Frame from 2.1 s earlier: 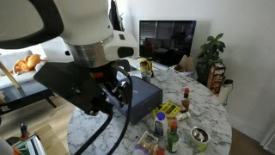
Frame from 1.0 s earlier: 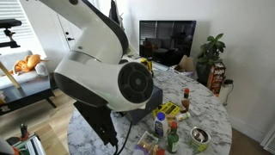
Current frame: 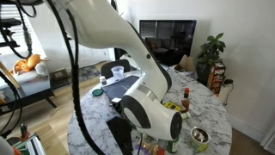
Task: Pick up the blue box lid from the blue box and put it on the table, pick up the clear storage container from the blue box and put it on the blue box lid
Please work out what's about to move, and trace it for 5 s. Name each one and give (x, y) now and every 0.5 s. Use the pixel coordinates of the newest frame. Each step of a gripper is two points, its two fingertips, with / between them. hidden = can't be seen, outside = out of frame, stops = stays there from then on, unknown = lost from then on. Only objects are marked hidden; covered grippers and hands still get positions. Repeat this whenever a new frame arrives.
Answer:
blue box lid: (132, 92) (132, 92) (132, 92) (132, 92) (132, 92) (130, 89) (123, 80) (112, 75) (99, 90) (91, 110) (89, 114)
gripper: (118, 121)/(110, 106) (132, 124)/(125, 110) (135, 122)/(129, 109) (133, 119)/(129, 107) (132, 115)/(129, 106) (129, 112)/(128, 107) (125, 103)/(124, 98) (116, 95)/(116, 90) (101, 113)/(100, 107) (93, 134)/(93, 127) (90, 137)/(90, 129)

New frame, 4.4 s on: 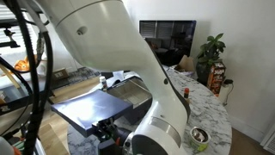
blue box lid: (92, 109) (89, 113) (87, 117) (92, 117) (100, 116) (102, 120) (103, 127) stops
gripper: (94, 132)/(93, 125) (92, 137)/(92, 130) (82, 139)/(83, 131) (84, 138)/(85, 130) (96, 133)/(97, 126) (102, 143)/(104, 131) outside/(115, 135) (126, 127)/(120, 109) (129, 98)/(119, 87) (123, 93)/(110, 87) (126, 94)/(112, 92)

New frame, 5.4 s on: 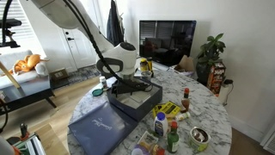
clear storage container: (136, 95) (136, 95) (137, 95) (138, 94) (138, 92) (138, 92) (139, 90) (141, 87) (138, 85) (126, 90) (112, 98)
gripper: (130, 95)/(117, 97) (134, 95)/(126, 100) (133, 97)/(130, 99) (131, 97)/(130, 97) (129, 94)/(128, 94) (130, 92)/(129, 93) (129, 93)/(128, 93) (132, 88)/(131, 88) (128, 82)/(127, 83) (116, 88)/(115, 88) (101, 98)/(101, 98)

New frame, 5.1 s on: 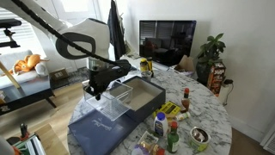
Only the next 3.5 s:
clear storage container: (108, 99) (104, 99) (101, 98) (98, 100) (99, 104) (102, 112) (105, 118) (107, 119)
gripper: (99, 99)/(98, 100) (97, 97)/(97, 98) (96, 95)/(95, 96) (86, 101)/(85, 101) (86, 104)/(85, 104) (92, 109)/(92, 109) (97, 109)/(89, 112) (105, 99)/(88, 104)

